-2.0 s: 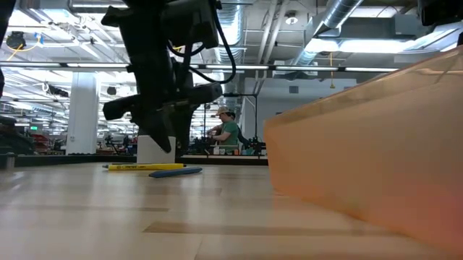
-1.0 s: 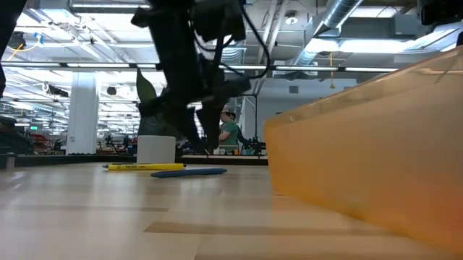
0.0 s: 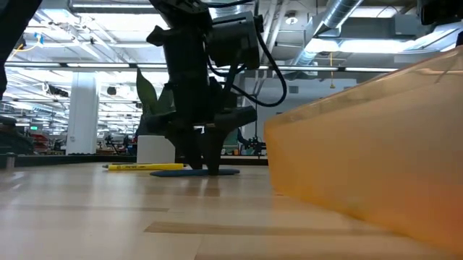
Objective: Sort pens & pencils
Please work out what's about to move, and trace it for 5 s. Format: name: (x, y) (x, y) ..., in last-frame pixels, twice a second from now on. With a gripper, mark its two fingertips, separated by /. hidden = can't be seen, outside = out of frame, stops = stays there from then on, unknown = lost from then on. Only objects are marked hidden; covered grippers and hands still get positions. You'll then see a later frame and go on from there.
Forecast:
blue pen: (195, 173) (202, 161) (216, 130) (273, 65) (318, 13) hidden (380, 41) hidden hidden hidden hidden
robot's left gripper: (198, 175)/(211, 177) (199, 183)/(200, 183) (224, 137)/(225, 137) (277, 50)/(279, 49) (323, 9)/(324, 7) outside (380, 37)/(382, 35) (427, 104)/(430, 103) (400, 126)/(433, 108) (294, 15)/outside (208, 53)/(218, 49)

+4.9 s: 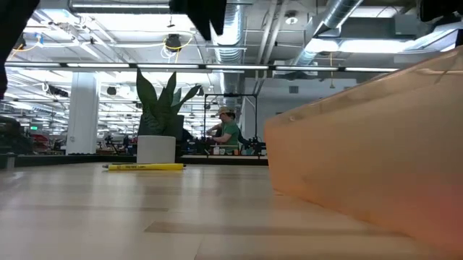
yellow pencil: (145, 167) (145, 167) (145, 167) (147, 167) (177, 143) hidden hidden hidden hidden hidden hidden
robot's left gripper: (210, 40)/(219, 35) (177, 114)/(184, 113) (147, 159)/(152, 162) (142, 175)/(145, 178) (171, 158)/(171, 158) (230, 80)/(232, 79) (257, 3)/(260, 1) outside outside stops

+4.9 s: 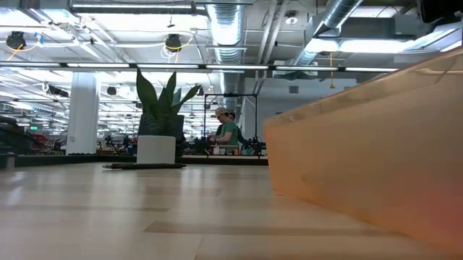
yellow pencil: hidden hidden hidden hidden hidden hidden (353, 26) (376, 66) hidden hidden hidden
robot's left gripper: outside outside outside outside outside outside (345, 23)/(349, 18) (389, 64)/(397, 58) (375, 71)/(398, 53) (392, 55)/outside outside

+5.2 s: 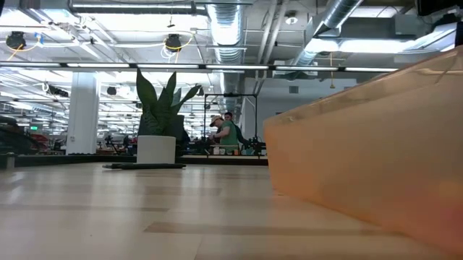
black pen: (152, 166) (152, 166) (152, 166) (152, 166) (153, 166) (155, 167) (157, 167) (157, 167) (156, 167) (169, 153) (237, 91)
robot's left gripper: outside outside outside (179, 105)/(192, 101) (140, 151)/(149, 153) (147, 166)/(158, 162) (169, 141)/(178, 140) (162, 155)/(169, 155) (152, 170)/(158, 172) (161, 165)/(161, 165) (243, 69)/(245, 67)
robot's right gripper: outside outside outside outside/(462, 62) stops

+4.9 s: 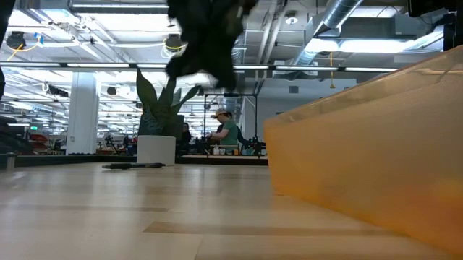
black pen: (226, 94) (280, 82) (335, 70) (367, 63) hidden hidden hidden hidden hidden hidden hidden
black pen with grip: (134, 166) (134, 166) (134, 166) (134, 166) (134, 166) (134, 166) (134, 166) (134, 166) (145, 157) (163, 141) (227, 57)
robot's left gripper: (226, 100)/(227, 99) outside outside (379, 65)/(384, 61) (374, 79)/(408, 47) outside (178, 57)/(193, 48) (154, 132)/(167, 131) (129, 168)/(141, 172) (135, 173)/(136, 173) (262, 30)/(263, 29)
robot's right gripper: outside outside outside (462, 60)/outside outside outside outside (447, 50)/(448, 72) (435, 54)/(440, 75) stops

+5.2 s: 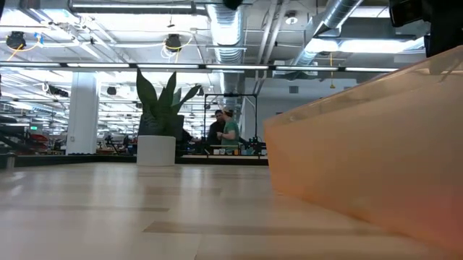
robot's left gripper: outside (396, 34)/(405, 25) outside outside outside outside outside (116, 49)/(96, 27) (116, 61)/(99, 40) stops
robot's right gripper: (437, 53)/(438, 74) (438, 54)/(438, 75) (433, 28)/(429, 54) outside outside outside outside/(375, 19) (371, 39)/(362, 58) (369, 45)/(361, 62) stops

